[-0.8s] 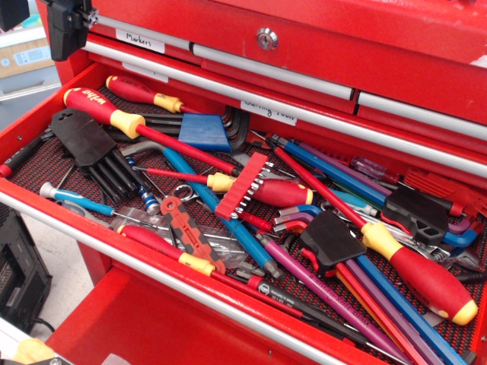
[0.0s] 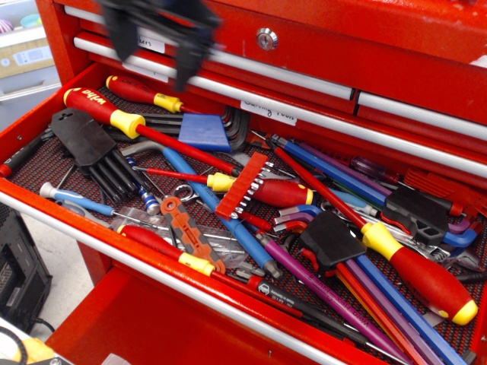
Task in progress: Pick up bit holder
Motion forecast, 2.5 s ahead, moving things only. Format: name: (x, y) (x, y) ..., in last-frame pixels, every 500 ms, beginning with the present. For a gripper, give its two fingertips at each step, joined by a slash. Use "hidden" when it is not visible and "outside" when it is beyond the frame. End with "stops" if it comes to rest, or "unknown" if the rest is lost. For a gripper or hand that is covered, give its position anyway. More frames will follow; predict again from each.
red bit holder: (243, 186) (243, 186) (243, 186) (243, 186) (242, 188) (228, 159)
black robot gripper: (123, 61)/(180, 90) (200, 127)/(254, 154) (215, 171)/(264, 194) (215, 190)/(260, 213) (219, 194)/(254, 212) (208, 166)/(239, 183)

